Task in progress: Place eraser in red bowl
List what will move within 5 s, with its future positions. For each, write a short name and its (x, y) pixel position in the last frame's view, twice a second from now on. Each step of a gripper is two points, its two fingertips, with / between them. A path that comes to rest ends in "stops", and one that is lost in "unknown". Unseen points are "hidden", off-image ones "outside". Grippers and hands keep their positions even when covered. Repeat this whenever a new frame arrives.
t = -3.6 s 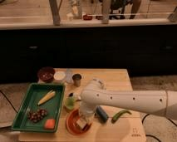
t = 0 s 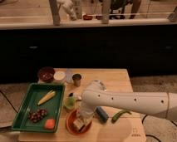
whiteboard eraser: (82, 123) (80, 124) (78, 124) stops
robot's right gripper: (88, 128)/(75, 115) (88, 129)/(73, 113) (88, 129)/(73, 113) (88, 128)/(72, 113) (88, 126)/(72, 111) stops

